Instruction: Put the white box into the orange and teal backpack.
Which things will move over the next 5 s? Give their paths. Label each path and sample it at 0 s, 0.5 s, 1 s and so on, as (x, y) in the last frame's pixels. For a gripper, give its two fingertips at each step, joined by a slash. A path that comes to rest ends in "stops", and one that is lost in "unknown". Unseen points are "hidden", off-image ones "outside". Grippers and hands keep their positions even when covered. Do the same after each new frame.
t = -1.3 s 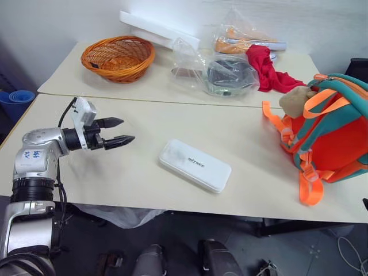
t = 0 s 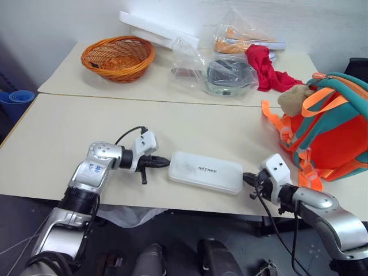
white box: (205, 172) (206, 173) (205, 171) (198, 164) (187, 138) (175, 109) (163, 79) (190, 88) (213, 117) hidden hidden
orange and teal backpack: (331, 130) (331, 130) (334, 133) (332, 131) (326, 129) (319, 126) (312, 124) (284, 146) (281, 150) (277, 144) (277, 141)
beige plush zipper charm: (296, 101) (296, 101) (301, 104) (299, 103) (288, 102) (277, 102) (265, 102) (238, 142) (240, 150) (228, 139) (227, 132)
left gripper: (171, 164)/(170, 162) (164, 169)/(161, 169) (187, 164)/(183, 168) (189, 160)/(185, 164) (177, 138)/(174, 142) (164, 111)/(162, 116) (151, 85)/(149, 90) (172, 98)/(169, 101) (196, 125)/(194, 121) (223, 126)/(222, 117) (230, 131)/(232, 107)
right gripper: (242, 177)/(243, 174) (246, 175)/(247, 172) (242, 175)/(244, 172) (264, 179)/(270, 175) (263, 168)/(271, 165) (254, 155)/(262, 152) (246, 141)/(254, 139) (253, 181)/(262, 174) (257, 184)/(265, 177) (249, 177)/(258, 170) (244, 173)/(253, 167)

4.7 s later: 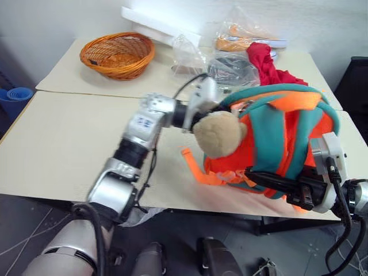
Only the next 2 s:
orange and teal backpack: (272, 141) (280, 141) (274, 140) (273, 142) (278, 144)
beige plush zipper charm: (219, 134) (232, 131) (206, 108) (191, 125) (189, 158)
left gripper: (236, 123)/(235, 112) (225, 136)/(229, 104) (208, 111)/(208, 93) (190, 129)/(190, 111) (185, 165)/(186, 143)
right gripper: (244, 173)/(254, 167) (244, 173)/(253, 167) (256, 174)/(264, 167) (267, 180)/(280, 171) (280, 187)/(300, 173)

